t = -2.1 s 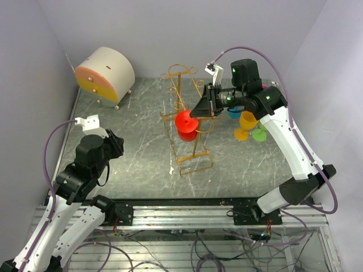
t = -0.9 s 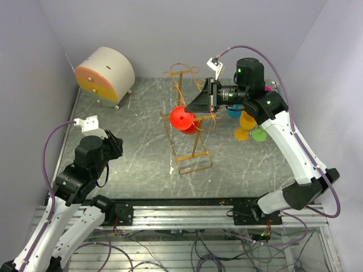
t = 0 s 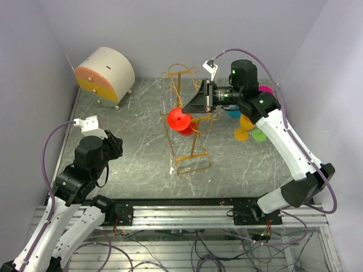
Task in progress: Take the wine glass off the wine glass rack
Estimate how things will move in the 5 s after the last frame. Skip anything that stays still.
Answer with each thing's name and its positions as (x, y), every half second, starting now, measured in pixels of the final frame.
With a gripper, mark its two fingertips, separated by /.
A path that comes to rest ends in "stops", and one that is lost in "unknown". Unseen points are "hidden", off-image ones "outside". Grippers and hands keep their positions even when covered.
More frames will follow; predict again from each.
red wine glass: (182, 122) (180, 124) (174, 121) (162, 107) (160, 73) (189, 75) (192, 87) (185, 97) (181, 100) (179, 110) (172, 122)
robot's left gripper: (117, 140)/(121, 139) (116, 140)/(121, 139) (116, 140)/(121, 139) (116, 140)/(121, 139) (116, 140)/(121, 139) (134, 116)/(140, 111) (156, 125)/(156, 115) (156, 126)/(156, 115) (156, 127)/(156, 119) (159, 127)/(159, 127) (153, 131)/(153, 131)
robot's right gripper: (182, 111)/(182, 111) (181, 113)/(181, 113) (179, 112)/(179, 112) (171, 97)/(171, 97) (170, 69)/(170, 69) (185, 98)/(185, 97) (178, 115)/(179, 114) (166, 132)/(167, 131) (160, 136)/(161, 136) (162, 143)/(163, 141) (193, 139)/(201, 130)

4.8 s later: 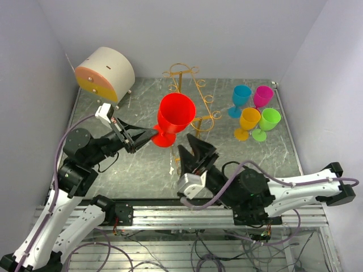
red wine glass: (175, 117) (170, 130) (160, 136) (158, 141) (154, 150) (156, 145) (166, 131) (176, 118) (178, 116) (182, 113) (187, 106)
robot's left gripper: (157, 131)/(157, 131) (146, 133)/(146, 133) (127, 137)/(127, 137) (126, 139)/(126, 139) (122, 147)/(122, 147) (118, 148)/(118, 148) (135, 128)/(135, 128) (143, 111)/(143, 111) (145, 111)/(145, 111) (149, 107)/(149, 107) (153, 104)/(153, 104)
robot's right gripper: (178, 145)/(186, 135) (204, 134)/(214, 126) (195, 131)/(208, 116) (181, 143)/(196, 123) (179, 88)/(204, 75) (207, 54)/(208, 54) (213, 98)/(219, 89) (197, 109)/(202, 102) (204, 105)/(209, 98) (206, 105)/(210, 98) (203, 106)/(207, 99)

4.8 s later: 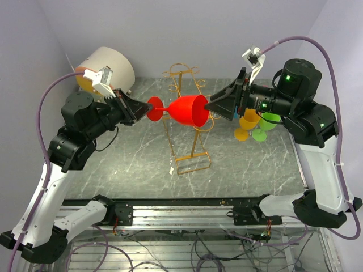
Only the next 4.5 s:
red wine glass: (184, 110) (190, 100) (200, 83) (228, 48) (240, 60) (229, 92) (225, 107) (227, 110) stops
robot's left gripper: (152, 106)/(152, 106) (154, 103)/(154, 103) (139, 108)/(143, 108) (121, 134)/(125, 134) (120, 140)/(124, 139) (120, 140)/(123, 139) stops
robot's right gripper: (205, 105)/(210, 98) (200, 103)/(201, 101) (220, 78)/(220, 78) (238, 51)/(239, 51) (249, 63)/(250, 63) (239, 92)/(240, 92) (236, 105)/(237, 105) (237, 107)/(239, 107) (238, 99)/(244, 100) (234, 96)/(254, 99)

